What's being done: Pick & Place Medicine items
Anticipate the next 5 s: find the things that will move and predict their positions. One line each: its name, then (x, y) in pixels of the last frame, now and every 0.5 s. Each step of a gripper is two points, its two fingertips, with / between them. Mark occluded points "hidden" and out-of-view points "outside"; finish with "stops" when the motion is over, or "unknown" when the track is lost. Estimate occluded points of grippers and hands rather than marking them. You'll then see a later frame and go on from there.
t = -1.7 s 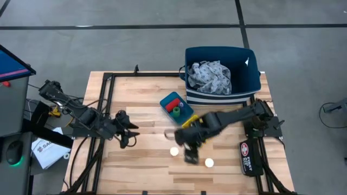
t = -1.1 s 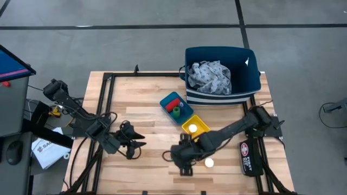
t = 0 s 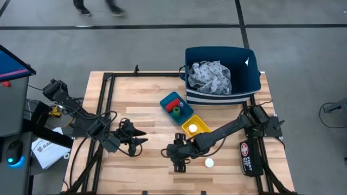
robot's right gripper: (170, 160)/(171, 150) (173, 157)/(173, 147) (172, 156)/(172, 147) (173, 157)/(174, 147) (173, 157)/(173, 147) (173, 156)/(173, 148) (173, 156)/(174, 148) (175, 153)/(175, 145) (183, 147)/(184, 139) (197, 135)/(201, 128) (201, 130)/(206, 124)

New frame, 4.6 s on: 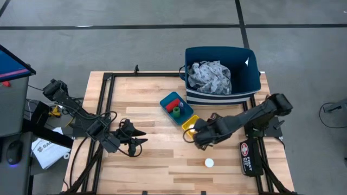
robot's right gripper: (200, 133)/(204, 126) (200, 130)/(205, 125) (197, 128)/(202, 122) (196, 127)/(201, 121) (192, 130)/(197, 123) (201, 176)/(204, 168) (210, 180)/(210, 169) (207, 171)/(208, 162) (205, 170)/(207, 160) (207, 166)/(209, 157) (207, 167)/(209, 158)

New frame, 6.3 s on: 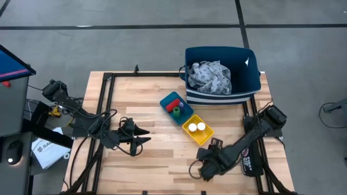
robot's left gripper: (150, 133)/(151, 138) (150, 133)/(151, 138) (150, 133)/(151, 138) (150, 131)/(152, 136) (150, 130)/(152, 135) (150, 131)/(152, 136) (143, 126)/(144, 131) (143, 110)/(144, 115) (137, 111)/(137, 116) stops
robot's right gripper: (205, 161)/(207, 153) (198, 140)/(201, 132) (201, 138)/(204, 130) (201, 138)/(204, 131) (200, 137)/(203, 129) (200, 137)/(204, 129) (205, 129)/(211, 122) (208, 132)/(213, 126) (207, 131)/(213, 126) (206, 129)/(212, 124) (204, 125)/(210, 121)

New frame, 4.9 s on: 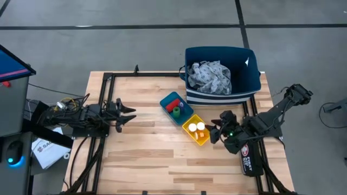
robot's right gripper: (205, 125)/(211, 120) (199, 129)/(205, 124) (197, 140)/(198, 132) (206, 148)/(203, 138) (208, 141)/(206, 132) (209, 128)/(208, 120) (212, 123)/(211, 114) (216, 121)/(215, 113) (218, 120)/(217, 112) stops

